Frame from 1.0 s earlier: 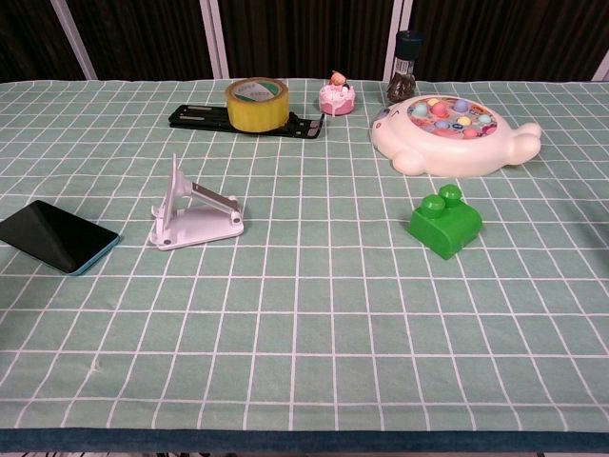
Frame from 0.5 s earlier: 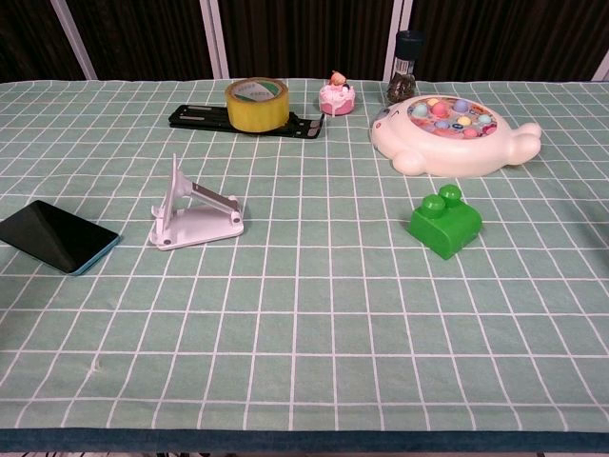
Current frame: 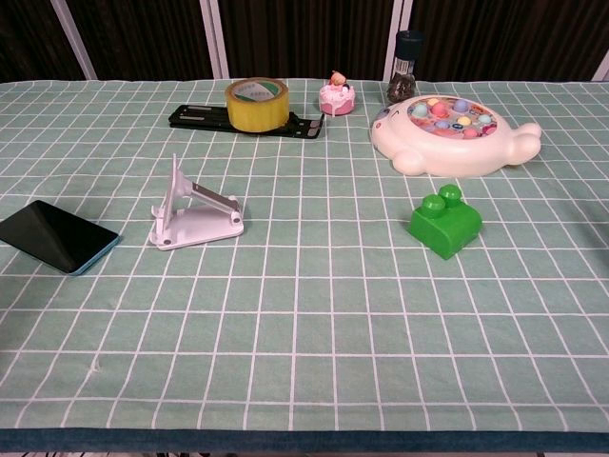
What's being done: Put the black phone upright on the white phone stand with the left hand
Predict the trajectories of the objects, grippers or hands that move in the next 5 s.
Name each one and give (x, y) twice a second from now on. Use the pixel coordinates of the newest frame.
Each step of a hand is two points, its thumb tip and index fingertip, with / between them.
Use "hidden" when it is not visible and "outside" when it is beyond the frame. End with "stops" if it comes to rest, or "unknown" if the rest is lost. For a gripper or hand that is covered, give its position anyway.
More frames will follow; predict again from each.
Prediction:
black phone with blue back: (57, 237) (57, 237) (57, 237) (57, 237) (57, 237) (57, 237) (57, 237) (57, 237) (58, 227) (62, 188) (80, 145)
left robot hand: outside outside (0, 245)/(43, 183) (12, 251)/(51, 197) (24, 256)/(59, 208) (28, 258)/(66, 209) (34, 261)/(69, 215) (36, 260)/(69, 216) (38, 253)/(70, 207) (46, 217)/(73, 167) (74, 182)/(86, 134)

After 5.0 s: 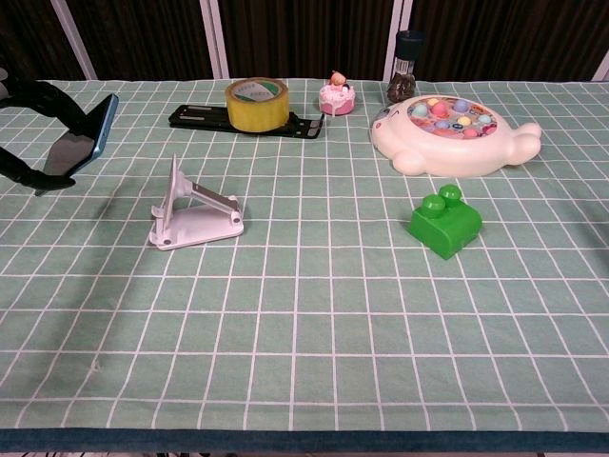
black phone with blue back: (80, 145) (124, 154) (139, 154) (141, 158) (152, 158) (158, 162) stops
left robot hand: (74, 182)/(86, 134) (127, 187)/(124, 148) (144, 187)/(137, 153) (148, 185)/(142, 159) (158, 183)/(153, 157) (164, 185)/(160, 161) (166, 190)/(163, 166) (166, 194)/(162, 169) (164, 196)/(156, 164) (148, 197)/(139, 149) (129, 196)/(125, 136)

